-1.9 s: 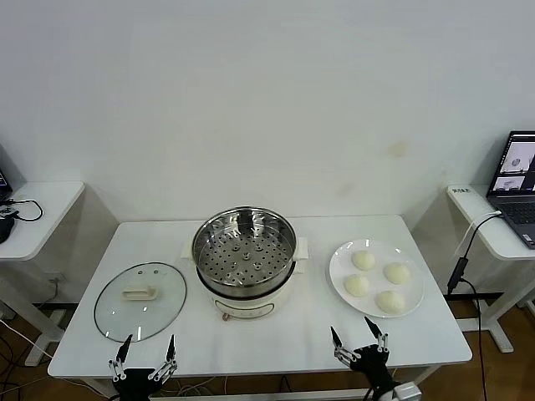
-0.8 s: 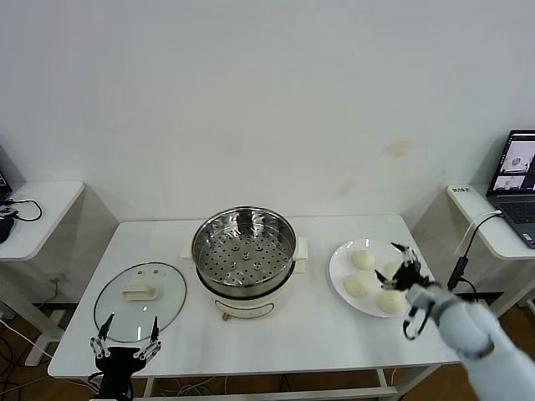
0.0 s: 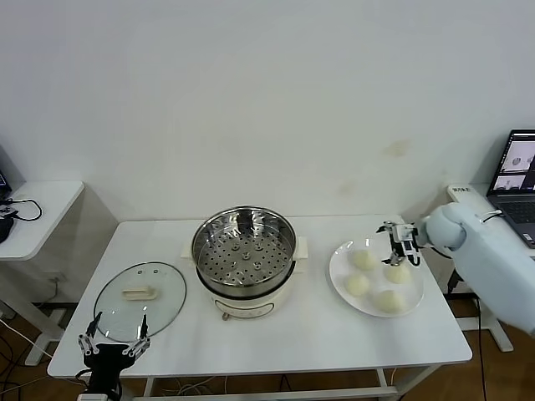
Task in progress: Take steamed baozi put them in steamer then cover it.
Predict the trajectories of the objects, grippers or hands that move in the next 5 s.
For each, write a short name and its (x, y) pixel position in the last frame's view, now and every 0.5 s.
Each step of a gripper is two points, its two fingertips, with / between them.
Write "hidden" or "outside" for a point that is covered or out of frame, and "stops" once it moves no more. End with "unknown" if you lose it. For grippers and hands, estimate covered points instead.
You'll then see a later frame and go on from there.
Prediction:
white baozi: (363, 260) (363, 260) (363, 260) (363, 260) (364, 258) (349, 228) (334, 199) (282, 211) (249, 221) (246, 226) (244, 230)
robot's left gripper: (101, 314)/(143, 316) (98, 313)/(140, 316) (95, 313)/(138, 316) (95, 312)/(138, 315) (95, 313)/(137, 315) (99, 311)/(141, 313) (96, 306)/(139, 309) (90, 304)/(134, 306) (85, 302)/(129, 304) stops
robot's right gripper: (380, 237)/(384, 264) (372, 246)/(378, 271) (365, 249)/(371, 272) (365, 252)/(369, 271) (368, 250)/(372, 266) (366, 224)/(370, 242) (324, 187)/(329, 206) (263, 196)/(273, 214) (240, 222)/(256, 235) (236, 225)/(254, 234) (236, 219)/(261, 232)

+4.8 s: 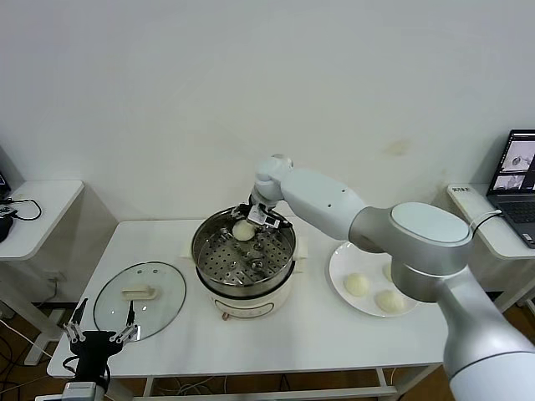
white baozi: (357, 285) (357, 285) (357, 285) (357, 285) (357, 285) (357, 285) (357, 285) (358, 280) (354, 252) (317, 234) (261, 231)
robot's left gripper: (86, 300)/(130, 302) (86, 298)/(130, 300) (87, 291)/(131, 295) (90, 292)/(133, 297) (90, 296)/(133, 301) (84, 297)/(127, 302) (83, 298)/(126, 302) (81, 297)/(125, 301) (84, 291)/(128, 296) (86, 287)/(129, 292) (75, 287)/(120, 291)
robot's right gripper: (237, 221)/(260, 232) (240, 205)/(263, 225) (285, 200)/(300, 227) (351, 230)/(362, 260) (368, 264)/(379, 293) (358, 269)/(367, 296) (357, 274)/(363, 296) (359, 275)/(364, 292) (358, 242)/(363, 260) (313, 200)/(317, 220) (251, 212)/(254, 232)

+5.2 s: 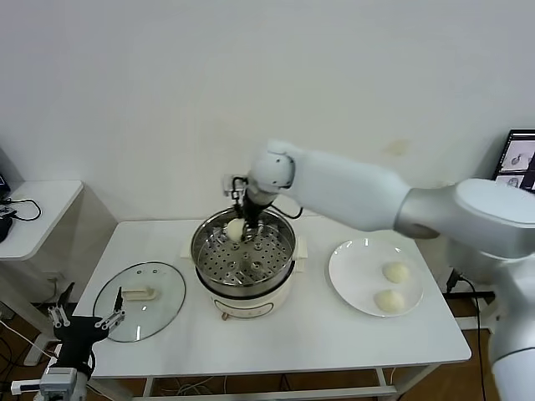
white baozi: (238, 230) (221, 247) (220, 250) stops
white baozi: (390, 302) (390, 302) (390, 302) (390, 302) (390, 302) (390, 302) (390, 302) (390, 302) (390, 301) (393, 294) (375, 253)
robot's left gripper: (73, 285)/(119, 289) (73, 287)/(119, 290) (76, 286)/(121, 289) (75, 283)/(121, 287) (82, 283)/(127, 288) (90, 290)/(135, 295) (91, 295)/(135, 300) (91, 297)/(134, 302) (91, 298)/(134, 302) (91, 297)/(134, 301) (91, 293)/(135, 297)
robot's right gripper: (238, 223)/(240, 242) (224, 238)/(224, 257) (222, 234)/(222, 260) (238, 217)/(243, 246) (314, 213)/(325, 242) (380, 249)/(392, 279) (398, 280)/(410, 310) (391, 284)/(401, 312) (389, 289)/(395, 311) (393, 283)/(399, 302) (376, 239)/(381, 258)

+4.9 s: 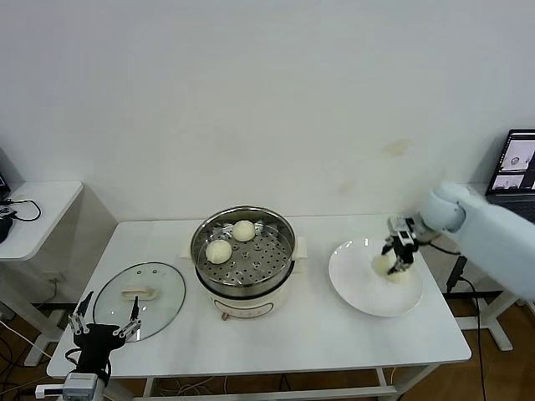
white baozi: (385, 264) (336, 211) (268, 223) (256, 243) (245, 263) (240, 271) stops
robot's left gripper: (92, 293)/(135, 298) (87, 294)/(130, 298) (77, 296)/(121, 299) (73, 297)/(118, 299) (71, 298)/(116, 299) (72, 296)/(116, 298) (74, 293)/(118, 296) (84, 290)/(128, 294) (80, 293)/(124, 297) (78, 296)/(122, 299) (77, 297)/(121, 301)
robot's right gripper: (383, 251)/(387, 269) (334, 200)/(339, 220) (266, 215)/(276, 233) (240, 251)/(255, 266) (232, 262)/(250, 274) (227, 249)/(255, 268) (269, 222)/(290, 248) (358, 232)/(369, 261) (396, 252)/(403, 280) (397, 254)/(400, 280) (399, 260)/(401, 284)

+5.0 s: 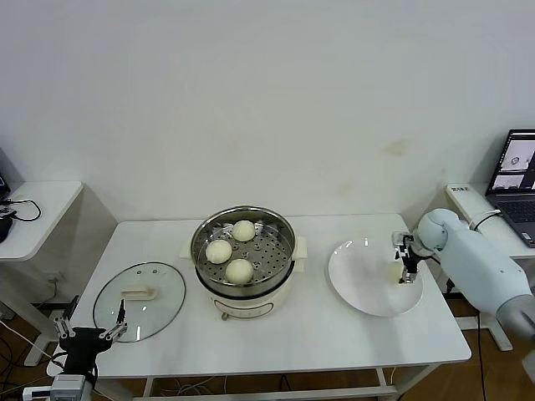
white baozi: (397, 272) (398, 272) (399, 260) (360, 226) (312, 209) (268, 229) (263, 244) (268, 247) stops
robot's left gripper: (77, 297)/(121, 301) (77, 297)/(121, 301) (77, 297)/(121, 300) (81, 292)/(124, 296) (77, 290)/(121, 293) (76, 289)/(120, 292) (73, 289)/(117, 292) (73, 289)/(117, 292) (73, 287)/(117, 290) (72, 286)/(116, 289) (76, 289)/(120, 292)
robot's right gripper: (399, 260)/(401, 284) (399, 264)/(400, 282) (400, 253)/(402, 271) (372, 213)/(374, 233) (309, 197)/(311, 219) (266, 221)/(266, 243) (267, 234)/(267, 254) (271, 237)/(271, 257) (270, 225)/(269, 253) (268, 207)/(264, 237) (280, 181)/(260, 207)

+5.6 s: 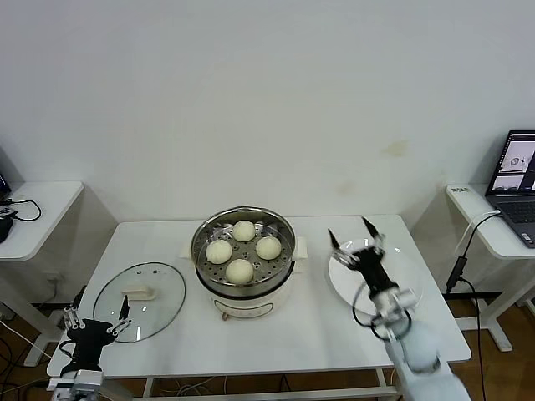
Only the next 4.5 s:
glass lid with cream handle: (140, 302) (140, 302) (140, 302) (140, 302) (140, 302) (140, 299) (140, 297) (139, 295) (134, 293) (111, 284)
robot's left gripper: (84, 288)/(125, 296) (105, 285)/(125, 305) (120, 276)/(126, 296) (122, 272)/(126, 293) (130, 269)/(132, 289) (129, 264)/(132, 284) (133, 269)/(135, 282) (135, 274)/(135, 276) (129, 271)/(129, 272) (107, 261)/(108, 262)
robot's right gripper: (367, 219)/(334, 229) (435, 274)/(398, 274) (459, 301)/(420, 296) (465, 313)/(425, 307) (462, 318)/(423, 312) (459, 319)/(420, 314) (453, 320)/(414, 315) (447, 321)/(409, 316) (441, 319)/(403, 316) (433, 315)/(395, 314)

